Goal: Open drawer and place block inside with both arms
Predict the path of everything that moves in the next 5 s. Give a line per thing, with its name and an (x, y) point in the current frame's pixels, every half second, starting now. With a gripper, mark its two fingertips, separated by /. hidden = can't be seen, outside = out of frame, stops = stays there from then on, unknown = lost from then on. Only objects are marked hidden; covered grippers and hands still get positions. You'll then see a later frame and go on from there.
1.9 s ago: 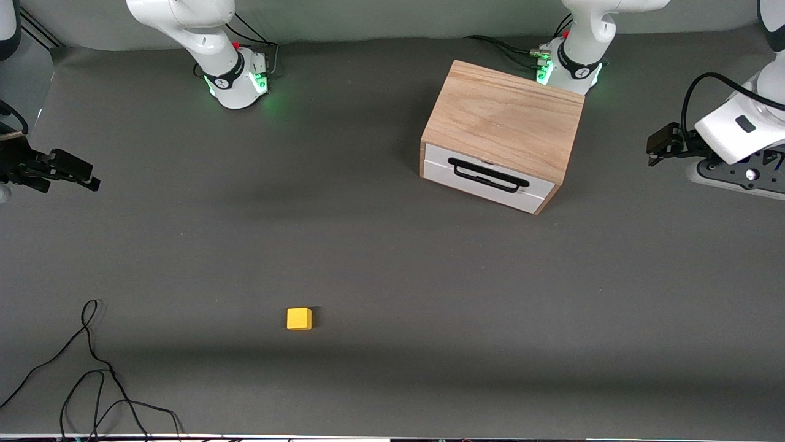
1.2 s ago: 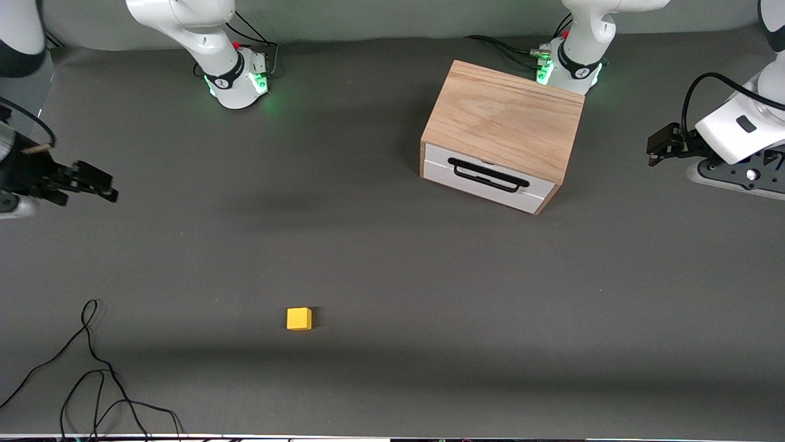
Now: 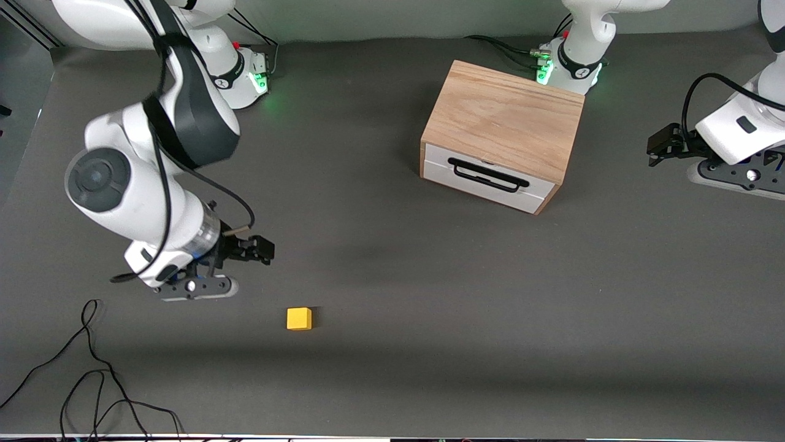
yellow block: (299, 319) (299, 319) (299, 319) (299, 319) (299, 319) (298, 319) (281, 307) (264, 296) (235, 271) (193, 232) (166, 204)
white-fronted wooden drawer with black handle: (495, 157) (495, 157) (495, 157) (495, 157) (495, 157) (495, 157) (495, 157) (495, 157) (494, 161) (491, 171) (488, 178)
robot's left gripper: (654, 162)/(709, 172) (653, 162)/(708, 172) (647, 165)/(701, 176) (587, 185)/(632, 176) (490, 212)/(522, 186) (472, 223)/(492, 192) (474, 209)/(493, 179) (476, 205)/(495, 175) (473, 213)/(491, 184) (466, 234)/(487, 206) (471, 258)/(495, 232)
robot's right gripper: (223, 263)/(267, 260) (248, 287)/(287, 285) (270, 308)/(305, 306) (278, 313)/(311, 311) (280, 319)/(313, 317) (282, 321)/(312, 319) (286, 324)/(306, 323) (265, 312)/(287, 311) (226, 270)/(251, 268) (172, 235)/(199, 233) (155, 204)/(181, 203)

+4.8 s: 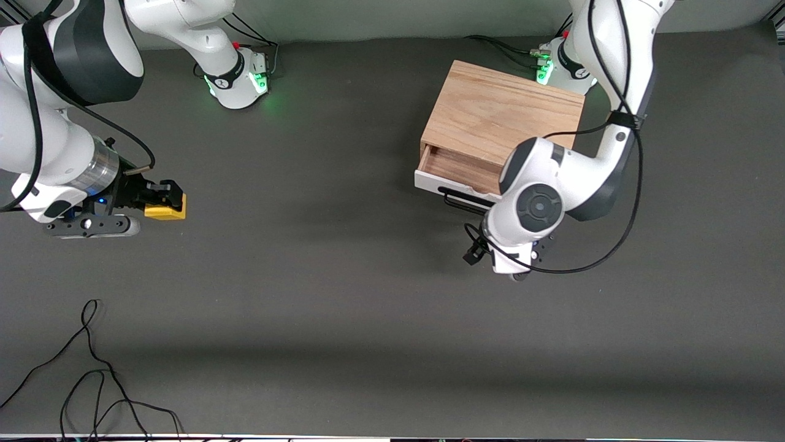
yellow block: (166, 206) (161, 200) (154, 198) (149, 199) (145, 199) (144, 199) (145, 200) (146, 200) (168, 198) (200, 194) (257, 181)
white-fronted wooden drawer with black handle: (488, 178) (488, 178) (488, 178) (488, 178) (485, 183) (483, 189) stops
robot's left gripper: (472, 254)/(495, 226) (466, 261)/(490, 234) (463, 238)/(487, 211) (465, 238)/(488, 212) (462, 246)/(485, 219) (455, 257)/(477, 230) (461, 258)/(484, 229) (493, 231)/(521, 199) (611, 189)/(661, 172) (659, 186)/(716, 187) (646, 179)/(703, 181)
robot's right gripper: (153, 209)/(179, 208) (149, 200)/(174, 201) (143, 198)/(168, 199) (138, 199)/(162, 200) (133, 201)/(158, 201) (132, 200)/(157, 201) (133, 200)/(157, 201) (133, 201)/(158, 201) (146, 202)/(172, 200) (165, 198)/(191, 197) (252, 177)/(277, 179)

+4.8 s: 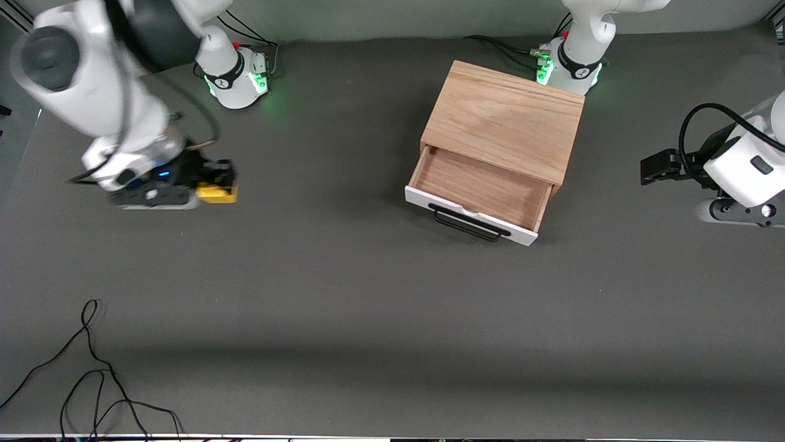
yellow block: (217, 192) (301, 169) (390, 171) (430, 175) (440, 181) hidden hidden (440, 184) stops
robot's left gripper: (645, 180)/(702, 183) (645, 179)/(701, 182) (648, 176)/(704, 178) (644, 162)/(698, 164) (663, 170)/(719, 173) (677, 171)/(734, 177) stops
robot's right gripper: (202, 191)/(227, 191) (286, 164)/(311, 168) (379, 163)/(402, 170) (419, 169)/(440, 177) (431, 173)/(451, 181) (432, 180)/(452, 188) (430, 183)/(452, 192) (428, 171)/(463, 183) (377, 150)/(417, 165) (249, 168)/(296, 177) (114, 180)/(161, 181)

